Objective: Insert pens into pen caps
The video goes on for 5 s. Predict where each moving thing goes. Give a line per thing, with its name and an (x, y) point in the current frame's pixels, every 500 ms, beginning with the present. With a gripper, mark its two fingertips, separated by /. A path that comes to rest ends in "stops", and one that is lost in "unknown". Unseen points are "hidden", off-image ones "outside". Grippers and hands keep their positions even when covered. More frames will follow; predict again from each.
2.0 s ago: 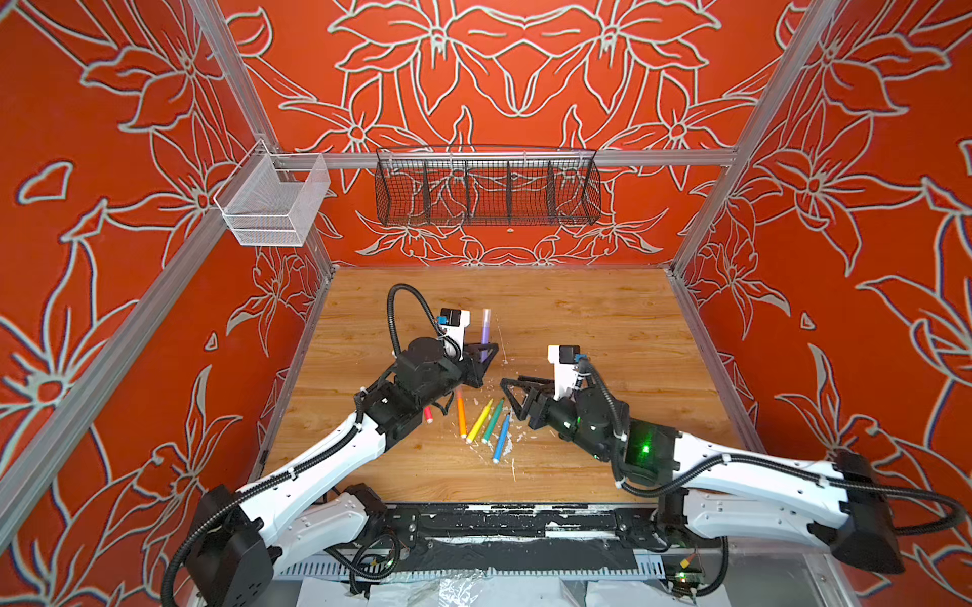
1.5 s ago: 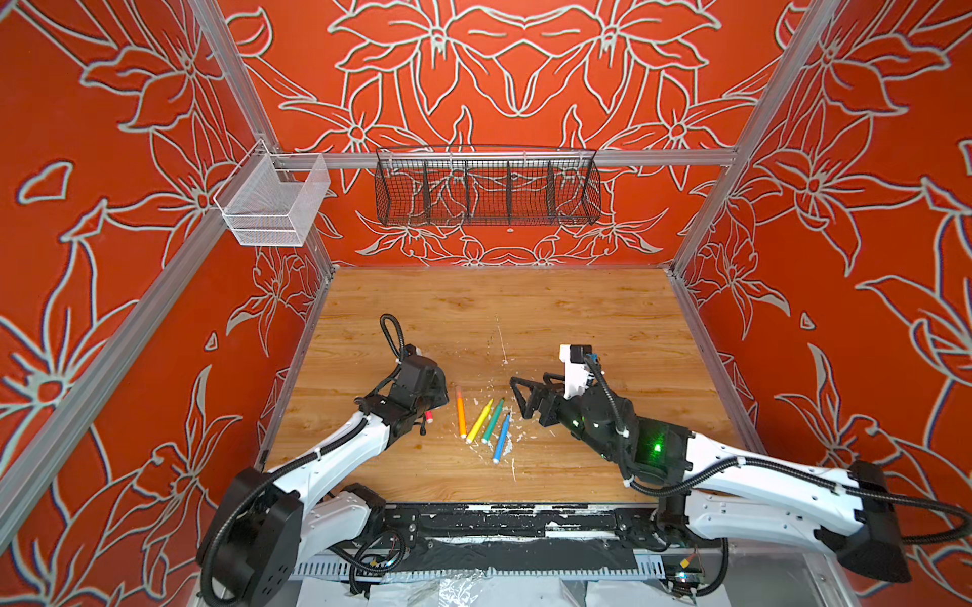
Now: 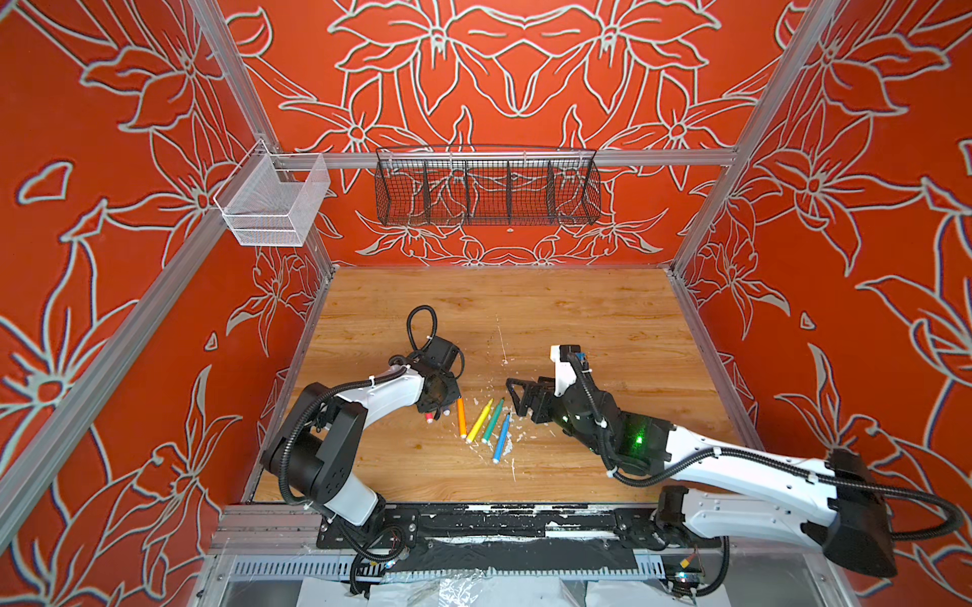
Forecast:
left gripper: (436, 404)/(454, 402) (439, 384)/(460, 381) (473, 403)/(494, 407) (478, 416)/(499, 422) (474, 420)/(494, 427) (472, 420)/(491, 428) (474, 420)/(488, 427) (473, 417)/(487, 423) (473, 412)/(486, 416) stops
right gripper: (507, 381)/(518, 379) (518, 378)/(528, 376) (536, 373)/(547, 372) (536, 375)/(547, 374) (533, 376)/(543, 375) (532, 376)/(541, 375) (532, 376)/(541, 375) (526, 378)/(535, 376) (513, 380)/(524, 378) (487, 385)/(497, 380) (484, 388)/(494, 383)

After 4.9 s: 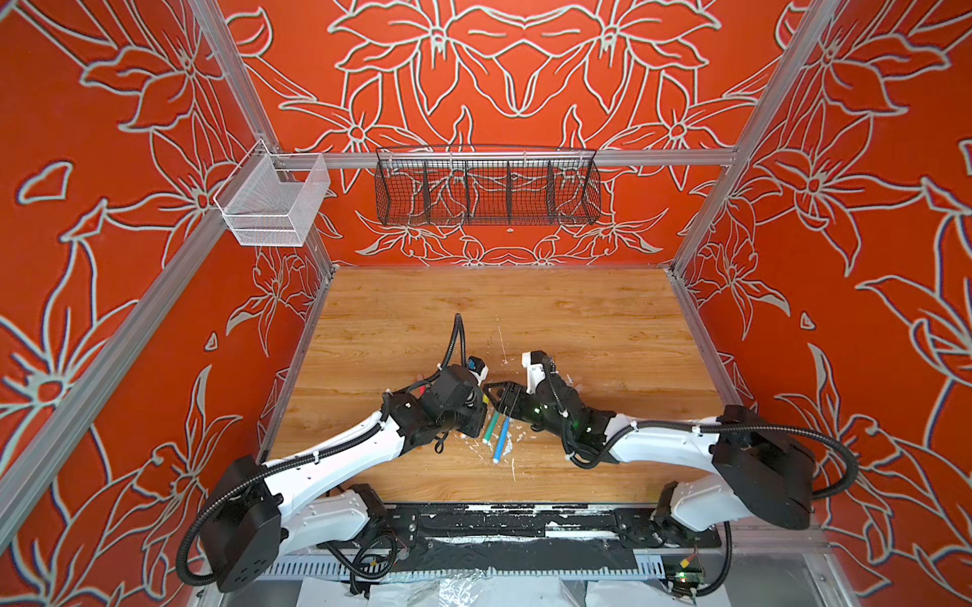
yellow pen: (483, 407) (485, 408) (486, 408) (485, 408) (482, 405) (475, 400) (474, 401) (481, 396) (490, 385) stops
left gripper: (475, 407)/(488, 411) (479, 407)/(491, 413) (480, 407)/(492, 413) (479, 407)/(492, 413) (476, 406)/(488, 411) (469, 404)/(482, 407) (468, 405)/(481, 407) (475, 399)/(489, 400) (484, 387)/(498, 387) stops
right gripper: (483, 387)/(494, 382) (486, 392)/(497, 387) (487, 393)/(498, 388) (488, 393)/(498, 388) (496, 387)/(506, 383) (524, 374)/(533, 370) (548, 371)/(557, 367) (554, 374)/(567, 375) (558, 379)/(575, 382) (558, 385)/(576, 388) (562, 386)/(577, 389)

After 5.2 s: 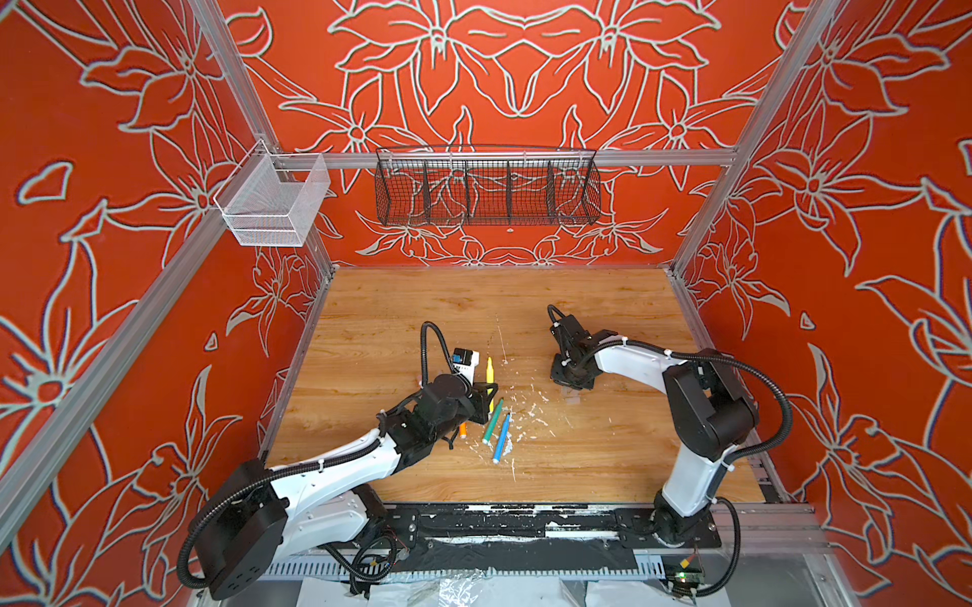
yellow pen: (491, 385) (491, 385) (492, 385) (500, 385) (504, 386) (509, 391) (519, 398) stops
clear pen cap: (569, 385) (569, 385) (569, 385) hidden (550, 366) (542, 354) (536, 354) (532, 358) (528, 363) (525, 368) (522, 369)
left gripper: (484, 387)/(498, 387) (484, 387)/(498, 387) (486, 387)/(500, 387) (494, 388)/(507, 388) (498, 388)/(511, 389) (505, 391)/(518, 394) (514, 396)/(528, 401) stops
right gripper: (563, 385)/(576, 387) (563, 385)/(574, 387) (563, 385)/(574, 387) (558, 382)/(568, 385) (551, 369)/(559, 368) (542, 347)/(549, 343) (536, 345)/(543, 342) (531, 350)/(539, 347) (526, 357)/(534, 354) (522, 364)/(529, 361) (518, 365)/(526, 362)

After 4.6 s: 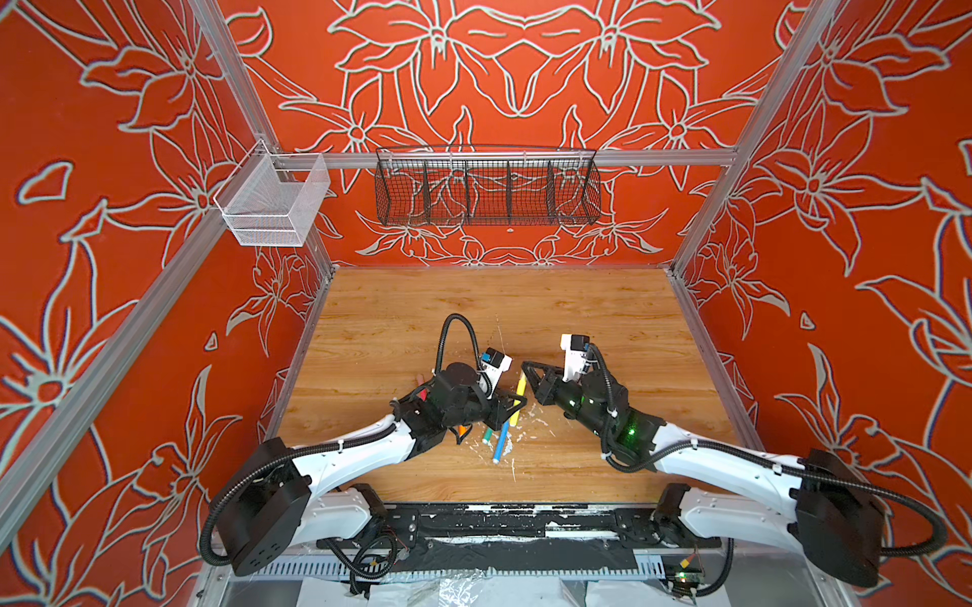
yellow pen: (518, 399) (517, 398) (516, 396) (516, 396) (515, 396) (513, 395) (515, 385) (505, 372) (477, 388) (479, 396) (477, 397)
clear pen cap: (524, 369) (521, 369) (520, 365) (519, 365) (519, 364) (517, 364) (522, 353) (508, 344) (474, 361) hidden hidden
left gripper: (513, 398)/(527, 401) (512, 395)/(526, 397) (512, 395)/(525, 396) (511, 395)/(525, 396) (510, 395)/(524, 396) (509, 395)/(523, 396) (510, 382)/(525, 385) (499, 372)/(512, 375) (471, 390)/(485, 390) (473, 401)/(489, 401) (469, 402)/(486, 402)
right gripper: (521, 366)/(528, 363) (517, 364)/(526, 361) (514, 357)/(523, 354) (514, 356)/(524, 353) (513, 354)/(523, 351) (512, 354)/(521, 351) (517, 342)/(527, 339) (529, 346)/(539, 343) (590, 328)/(599, 324) (582, 349)/(589, 340) (582, 349)/(589, 340)

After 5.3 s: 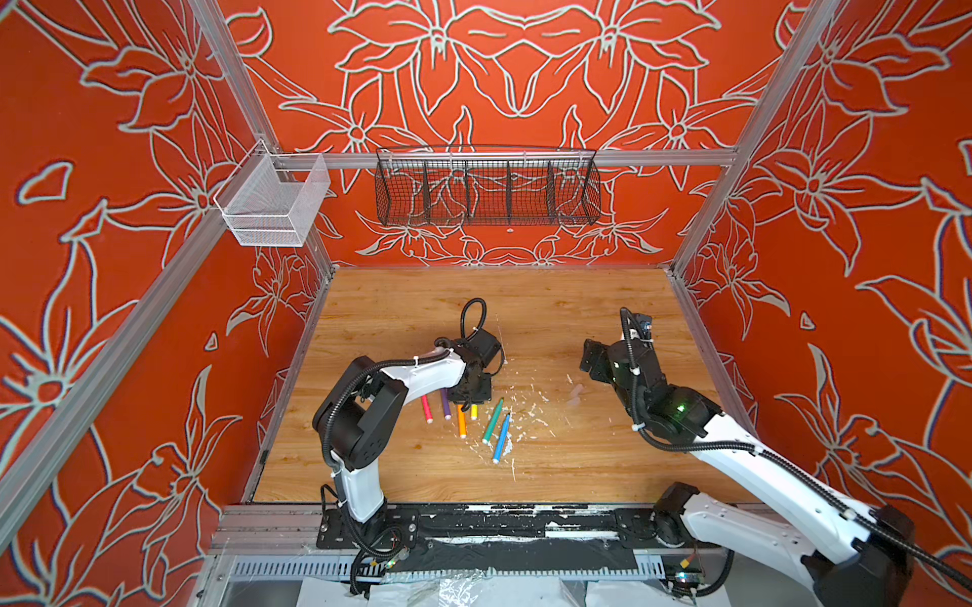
green pen: (494, 420) (494, 420) (494, 420) (494, 420) (494, 420) (494, 420) (494, 420) (501, 402) (514, 374) (519, 376) (523, 378)
left gripper: (466, 402)/(484, 402) (474, 405)/(494, 408) (483, 412)/(503, 416) (486, 420)/(506, 424) (485, 423)/(505, 427) (484, 426)/(502, 432) (485, 425)/(500, 431) (494, 407)/(507, 411) (506, 381)/(519, 384) (510, 384)/(522, 387) (515, 385)/(527, 388)
right gripper: (582, 349)/(589, 340) (580, 350)/(588, 342) (578, 351)/(586, 343) (577, 352)/(584, 344) (576, 352)/(583, 343) (574, 352)/(582, 344) (574, 352)/(582, 344) (577, 351)/(584, 345) (576, 352)/(584, 347) (554, 358)/(563, 354) (534, 364)/(544, 361)

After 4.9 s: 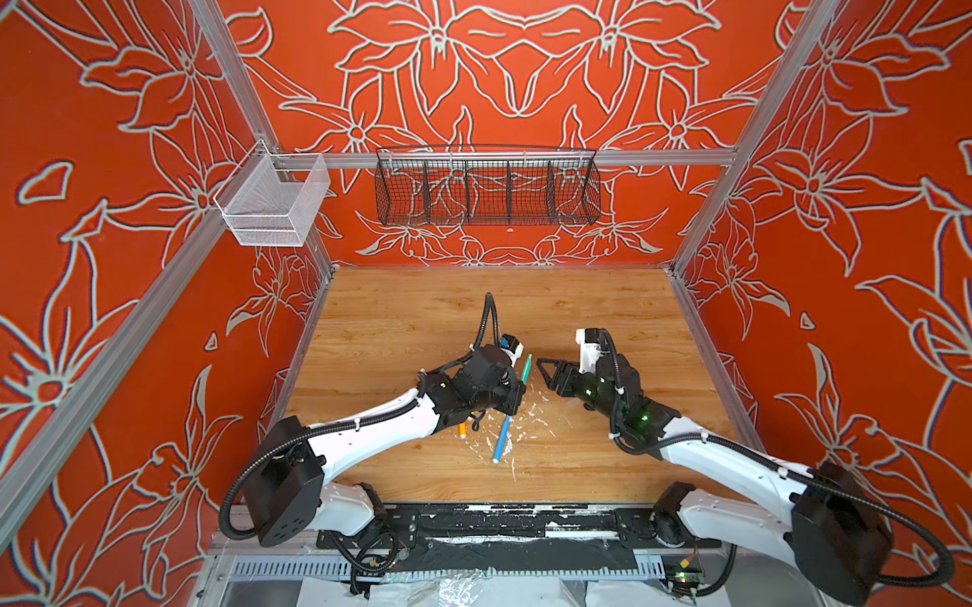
green pen: (522, 378) (527, 380) (530, 387) (530, 387) (529, 388) (506, 381) (474, 366) stops
left gripper: (513, 385)/(525, 388) (520, 385)/(532, 390) (526, 387)/(538, 395) (527, 387)/(539, 395) (525, 387)/(537, 395) (502, 383)/(515, 387) (470, 374)/(484, 373) stops
right gripper: (536, 363)/(547, 360) (529, 368)/(540, 365) (532, 369)/(542, 366) (532, 367)/(542, 364) (530, 369)/(541, 365) (535, 365)/(546, 360) (552, 371)/(563, 369) (561, 393)/(574, 396) (558, 401)/(577, 406) (562, 404)/(583, 410) (565, 406)/(586, 412)

